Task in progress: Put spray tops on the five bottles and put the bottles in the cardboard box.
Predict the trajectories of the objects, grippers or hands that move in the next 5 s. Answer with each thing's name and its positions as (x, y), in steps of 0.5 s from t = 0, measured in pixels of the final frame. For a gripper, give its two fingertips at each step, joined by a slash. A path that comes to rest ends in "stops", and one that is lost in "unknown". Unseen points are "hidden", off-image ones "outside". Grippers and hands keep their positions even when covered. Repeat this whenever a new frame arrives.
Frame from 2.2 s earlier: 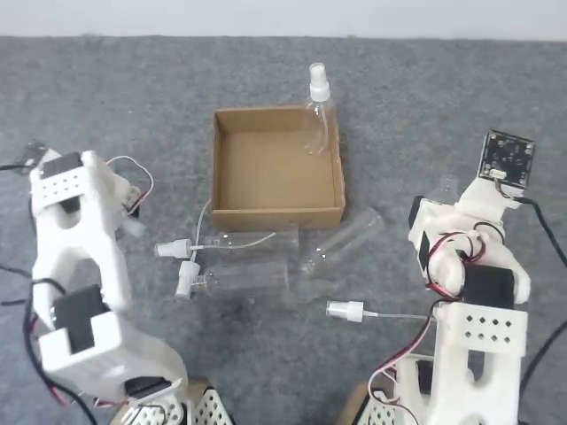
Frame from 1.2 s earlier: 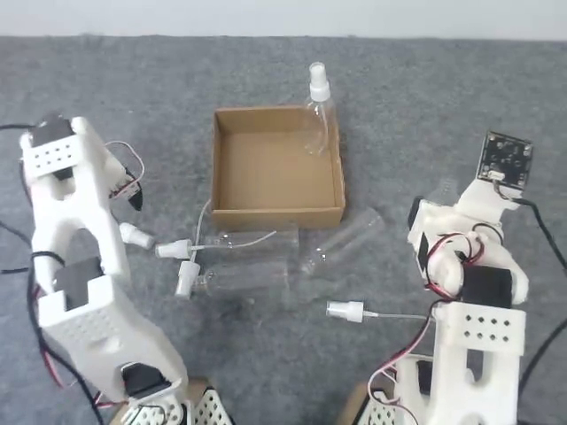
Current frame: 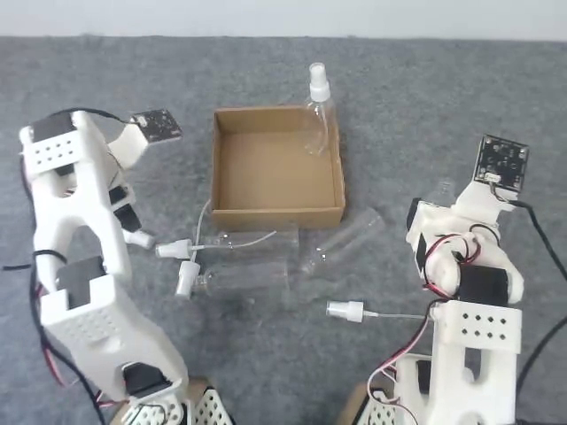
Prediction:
white spray top with tube: (125, 231) (125, 231) (125, 231) (127, 230) (128, 230) (134, 231) (137, 233) (129, 228) (127, 224) (134, 217) (151, 197)
clear plastic bottle: (439, 220) (439, 220) (439, 220) (439, 220) (439, 220) (439, 220) (436, 222) (429, 225) (426, 225) (417, 225) (404, 228)
left gripper: (120, 200)/(122, 235) (124, 212)/(124, 245) (128, 220)/(131, 247) (131, 222)/(136, 243) (135, 222)/(141, 237) (141, 222)/(147, 236) (142, 220)/(150, 235) (134, 213)/(144, 226) (126, 204)/(140, 212) (127, 193)/(145, 196) (138, 171)/(159, 170)
right gripper: (415, 198)/(458, 205) (415, 199)/(458, 205) (415, 199)/(458, 205) (415, 199)/(458, 205) (415, 199)/(458, 205) (415, 199)/(458, 205) (412, 201)/(455, 206) (404, 204)/(449, 209) (400, 203)/(446, 208) (391, 203)/(438, 206) (378, 206)/(426, 207)

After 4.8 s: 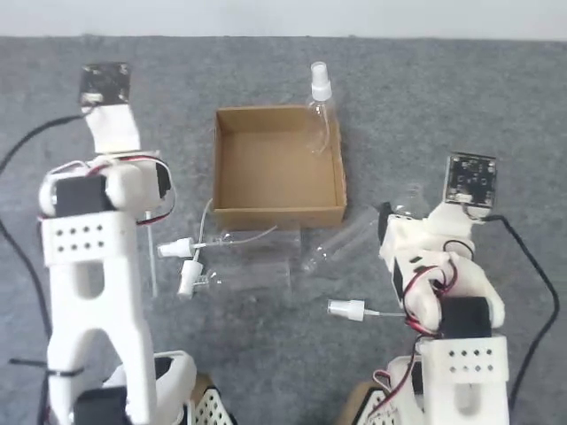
white spray top with tube: (145, 207) (160, 181) (175, 154) (172, 135) (190, 142) (214, 148) (232, 156) (228, 145) (242, 157) (258, 173) (280, 193)
clear plastic bottle: (411, 226) (393, 232) (375, 239) (353, 249) (329, 261) (324, 258) (324, 256) (318, 259) (318, 259) (319, 259) (323, 257)
left gripper: (135, 182)/(156, 182) (144, 154)/(165, 151) (152, 127)/(174, 119) (137, 115)/(162, 100) (157, 124)/(183, 108) (181, 128)/(206, 112) (206, 136)/(230, 127) (196, 125)/(222, 112) (214, 138)/(240, 126) (234, 151)/(260, 143) (260, 167)/(285, 162)
right gripper: (385, 203)/(433, 205) (366, 212)/(415, 210) (346, 220)/(396, 215) (322, 235)/(366, 217) (296, 249)/(333, 227) (291, 247)/(327, 221) (291, 244)/(326, 219) (284, 249)/(319, 222) (284, 249)/(319, 222) (286, 248)/(320, 222) (288, 246)/(324, 220)

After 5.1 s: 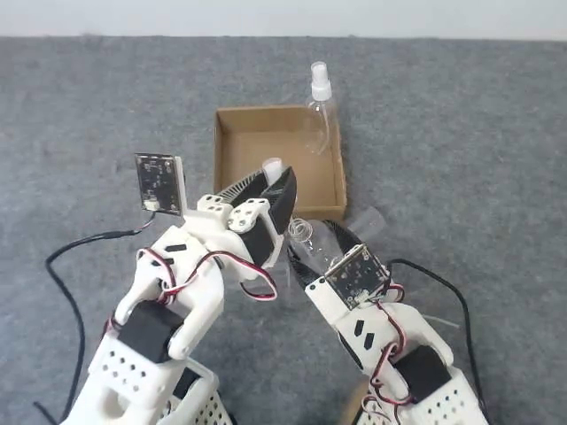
white spray top with tube: (284, 197) (309, 225) (322, 231) (324, 234) (325, 236) (326, 239) (322, 232) stops
clear plastic bottle: (323, 257) (334, 254) stops
left gripper: (265, 170)/(291, 166) (295, 194)/(320, 196) (310, 205)/(336, 209) (315, 205)/(340, 215) (317, 207)/(341, 218) (311, 219)/(338, 231) (284, 210)/(328, 233) (279, 210)/(321, 237) (251, 214)/(299, 246) (190, 201)/(239, 211) (155, 201)/(189, 200)
right gripper: (289, 245)/(324, 220) (299, 245)/(332, 219) (302, 240)/(339, 216) (302, 240)/(340, 215) (302, 240)/(340, 216) (302, 238)/(338, 216) (301, 236)/(338, 215) stops

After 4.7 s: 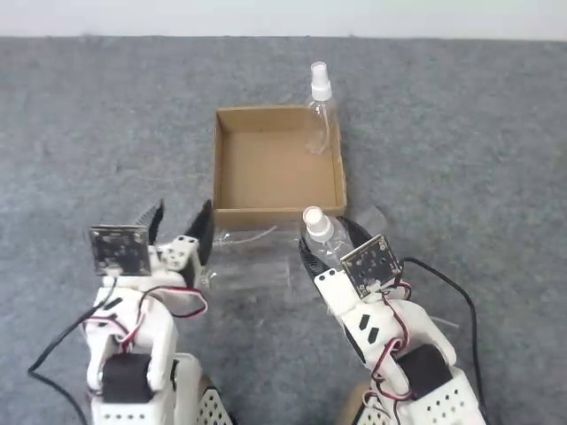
white spray top with tube: (322, 233) (322, 230) (331, 219) (300, 179) (269, 140) (242, 113) (230, 103) (227, 101) (226, 101) (228, 100) (234, 100)
clear plastic bottle: (336, 253) (335, 250) (342, 238) (314, 202) (286, 165) (258, 141) (241, 131) (236, 129) (234, 129) (235, 129) (239, 128)
left gripper: (162, 199)/(210, 199) (150, 202)/(175, 201) (144, 202)/(154, 201) (137, 201)/(148, 200) (131, 201)/(141, 199) stops
right gripper: (300, 236)/(338, 216) (299, 233)/(337, 212) (304, 218)/(345, 197) (274, 180)/(314, 158) (243, 141)/(283, 118) (220, 117)/(257, 96) (208, 108)/(246, 93) (206, 108)/(244, 95) (206, 109)/(244, 97) (209, 111)/(248, 99) (214, 112)/(256, 102)

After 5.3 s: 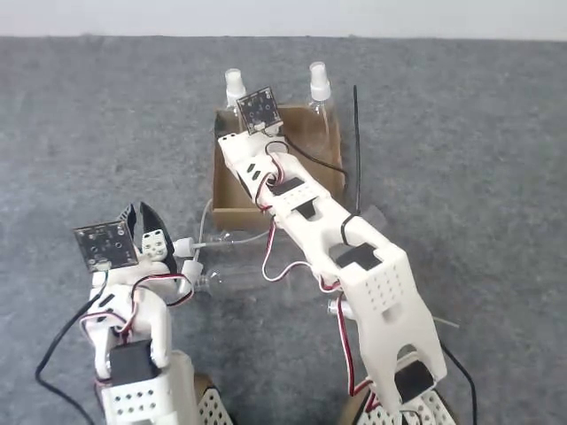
right gripper: (217, 113)/(260, 104) (228, 130)/(270, 117) (237, 144)/(279, 128) (245, 153)/(286, 137) (264, 189)/(303, 168) (297, 232)/(335, 206) (326, 262)/(349, 223) (346, 272)/(349, 225) (348, 272)/(346, 226) (344, 269)/(340, 225) (348, 275)/(343, 232)

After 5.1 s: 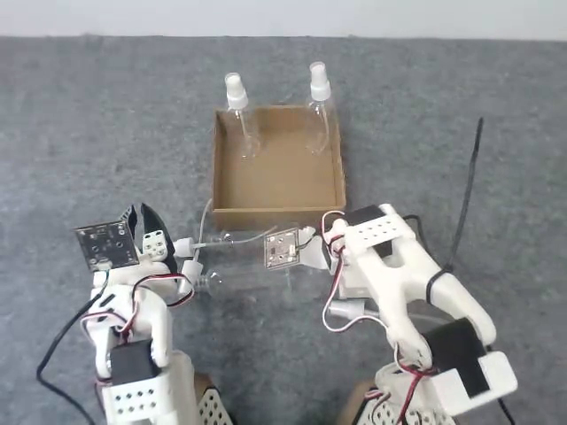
clear plastic bottle: (346, 244) (359, 267) (377, 260) (372, 260) (368, 259) (363, 259) (361, 256) (359, 253) (360, 247) (369, 230) (374, 225)
right gripper: (349, 277)/(344, 234) (364, 284)/(356, 248) (376, 279)/(377, 243) (372, 278)/(372, 242) (368, 278)/(366, 241) (364, 277)/(361, 241) (354, 268)/(364, 237) (343, 259)/(367, 233) (335, 248)/(372, 226) (335, 228)/(384, 211) (345, 216)/(393, 206)

